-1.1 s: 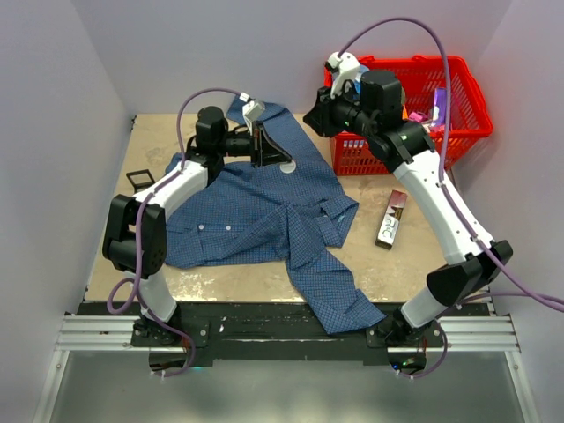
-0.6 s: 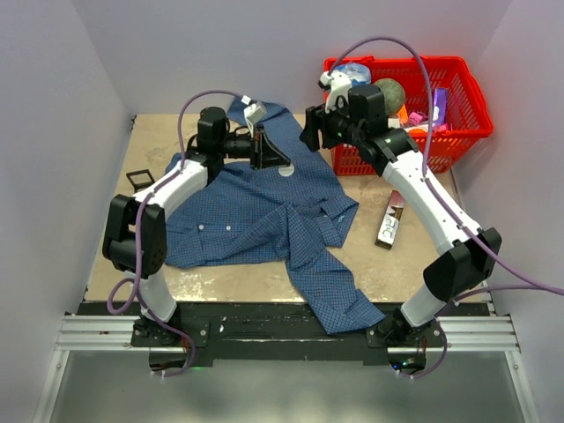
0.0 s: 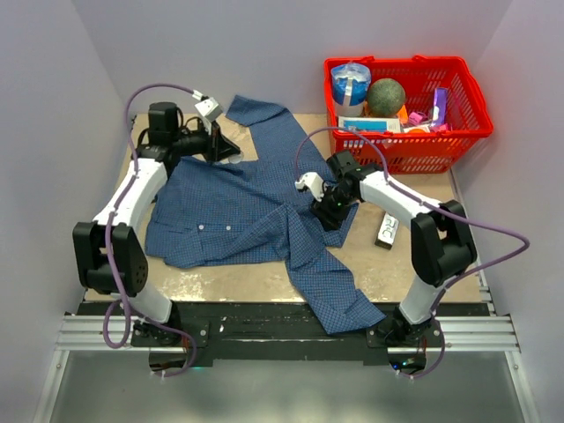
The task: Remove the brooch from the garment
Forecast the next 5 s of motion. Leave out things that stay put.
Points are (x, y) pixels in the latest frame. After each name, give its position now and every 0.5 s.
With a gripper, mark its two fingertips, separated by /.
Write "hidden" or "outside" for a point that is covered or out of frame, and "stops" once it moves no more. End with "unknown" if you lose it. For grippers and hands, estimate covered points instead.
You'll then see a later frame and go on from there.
round white brooch: (234, 158) (194, 161) hidden hidden hidden hidden hidden hidden hidden hidden hidden
robot's left gripper: (240, 150)/(240, 150) (179, 159)/(179, 159) (152, 177)/(152, 177) (151, 192)/(151, 192) (148, 183)/(148, 183) (151, 179)/(151, 179) (150, 180)/(150, 180) (150, 182)/(150, 182) (151, 185)/(151, 185) (151, 187)/(152, 190) (146, 176)/(153, 190)
robot's right gripper: (325, 229)/(330, 218) (322, 194)/(328, 184) (308, 183)/(318, 169) (305, 184)/(316, 170) (305, 189)/(316, 176) stops

